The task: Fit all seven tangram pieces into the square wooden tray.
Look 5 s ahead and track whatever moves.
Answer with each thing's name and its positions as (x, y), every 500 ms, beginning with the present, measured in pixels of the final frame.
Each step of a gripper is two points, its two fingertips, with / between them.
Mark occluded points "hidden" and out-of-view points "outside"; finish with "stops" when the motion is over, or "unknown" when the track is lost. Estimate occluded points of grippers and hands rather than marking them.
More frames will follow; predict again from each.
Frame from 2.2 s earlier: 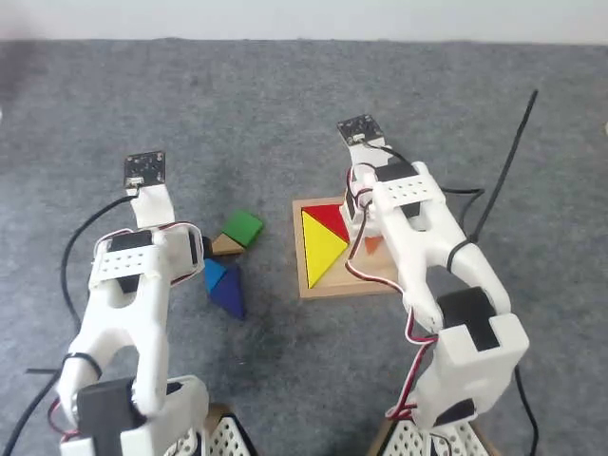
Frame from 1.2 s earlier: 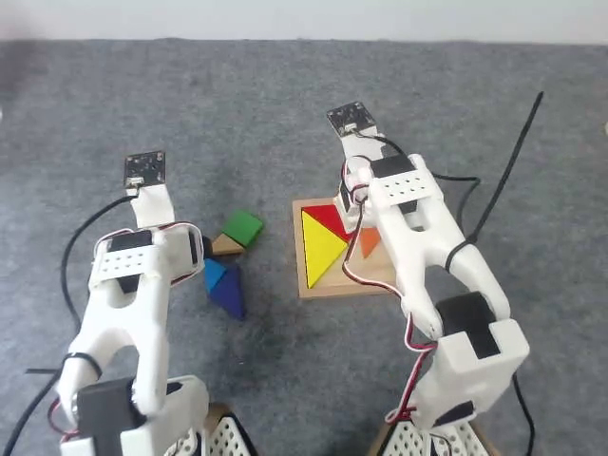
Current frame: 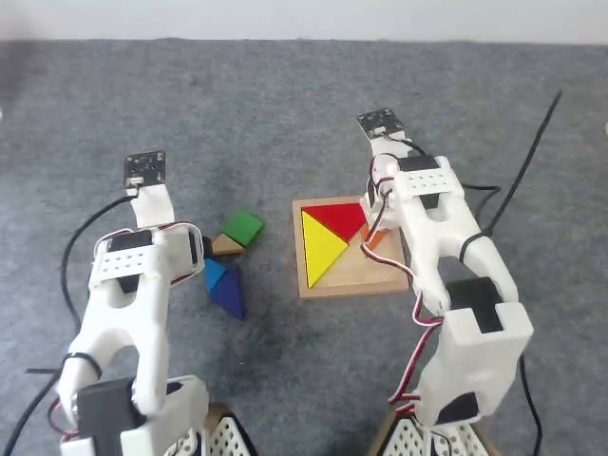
square wooden tray: (350, 246) (350, 246) (349, 246) (349, 247) (350, 253) (353, 261) (354, 268) stops
large yellow triangle: (321, 248) (321, 248) (321, 248) (321, 248) (322, 254) (323, 262) (324, 269) stops
large red triangle: (344, 219) (344, 219) (344, 219) (344, 219) (346, 226) (349, 233) (351, 239) stops
right gripper: (383, 222)/(390, 220) (385, 214)/(392, 212) (379, 242)/(386, 239) (373, 270)/(380, 267) (371, 277)/(378, 274) (369, 278)/(377, 275) (368, 279)/(375, 276) (362, 277)/(370, 275) (362, 276)/(370, 274) (371, 280)/(379, 277) (379, 286)/(387, 284)

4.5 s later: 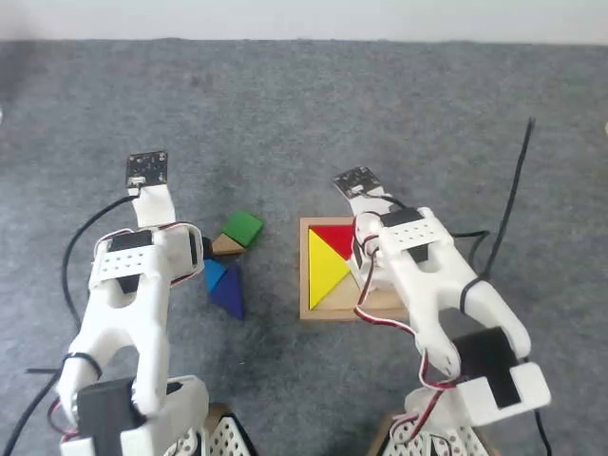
square wooden tray: (354, 268) (355, 267) (361, 263) stops
right gripper: (371, 280)/(379, 277) (379, 286)/(387, 284) (403, 281)/(411, 280) (401, 275)/(408, 273) (392, 267)/(400, 265) (390, 257)/(398, 255) (386, 259)/(394, 257) (383, 265)/(391, 263) (393, 263)/(401, 261) (397, 260)/(404, 258) (406, 251)/(413, 249)

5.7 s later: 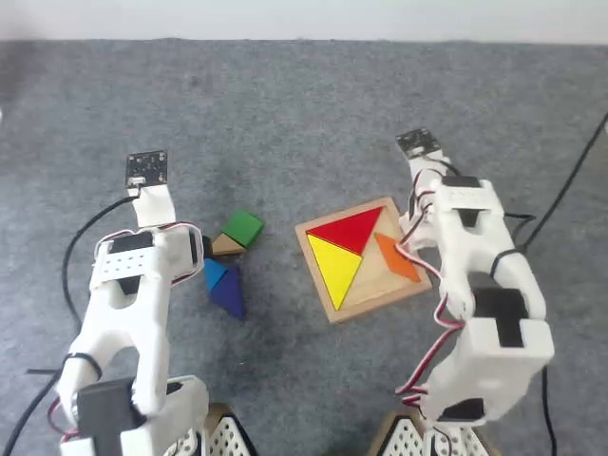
orange parallelogram piece: (397, 257) (379, 271) (375, 274) hidden hidden hidden (375, 274) hidden (376, 274) (371, 270) hidden
square wooden tray: (363, 258) (345, 265) stops
large yellow triangle: (335, 267) (315, 269) stops
large red triangle: (351, 231) (339, 237) stops
right gripper: (418, 239)/(426, 237) (403, 261)/(411, 258) (385, 267)/(392, 263) (335, 279)/(343, 274) (323, 280)/(330, 276) (338, 272)/(345, 268) (365, 280)/(373, 277) (361, 294)/(369, 291) (378, 286)/(386, 283) (357, 286)/(365, 282) (353, 289)/(361, 285)

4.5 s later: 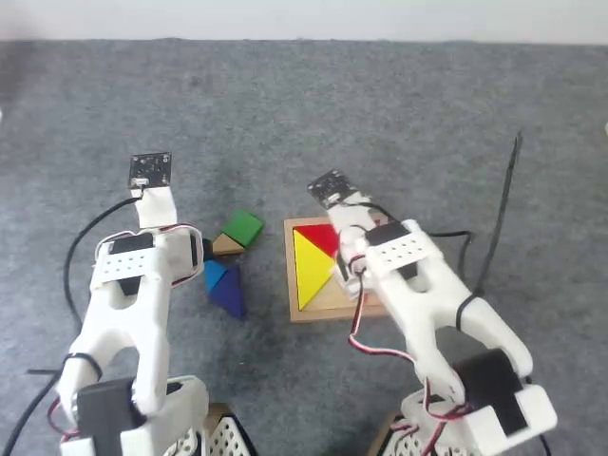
orange parallelogram piece: (371, 270) hidden (366, 267) (366, 264) (367, 259) (367, 255) (367, 252) (367, 252) hidden hidden hidden
right gripper: (357, 286)/(365, 282) (353, 289)/(361, 285) (356, 276)/(363, 272) (358, 263)/(365, 260) (360, 255)/(367, 252) (362, 248)/(370, 245) (364, 246)/(372, 243) (367, 247)/(374, 244) (366, 253)/(373, 250) (362, 263)/(370, 260) (359, 273)/(366, 271)

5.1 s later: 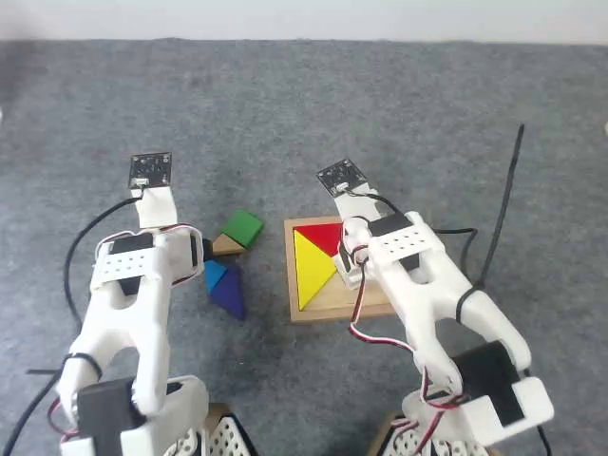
square wooden tray: (342, 267) (342, 267) (344, 266) (351, 265) (353, 262) (343, 261) (335, 261) stops
large yellow triangle: (312, 269) (312, 269) (315, 269) (322, 269) (324, 267) (315, 265) (308, 264) stops
right gripper: (358, 276)/(366, 273) (360, 277)/(367, 274) (364, 278)/(372, 275) (374, 277)/(381, 274) (375, 274)/(383, 271) (367, 273)/(374, 271) (356, 271)/(367, 268) (346, 270)/(363, 266) (343, 270)/(361, 266) (350, 265)/(368, 261) (351, 264)/(369, 260)

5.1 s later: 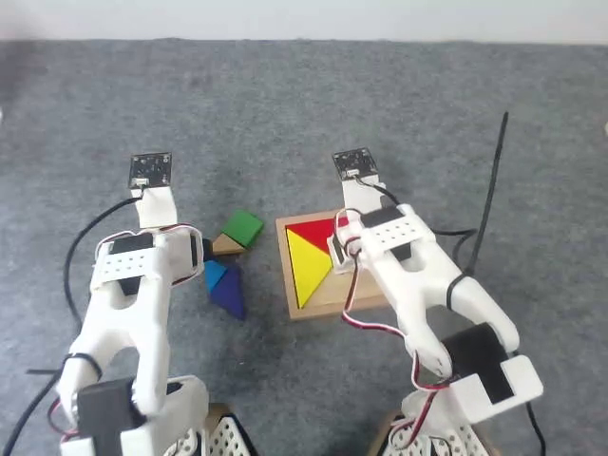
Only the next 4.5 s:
orange parallelogram piece: hidden hidden (360, 242) (360, 244) hidden hidden (343, 272) (343, 272) (354, 269) (357, 268)
right gripper: (351, 264)/(369, 260) (359, 247)/(373, 244) (374, 247)/(383, 245) (364, 249)/(371, 247) (355, 252)/(363, 250) (351, 272)/(359, 269) (340, 278)/(350, 274) (346, 273)/(358, 268) (353, 266)/(365, 261) (362, 266)/(373, 262)

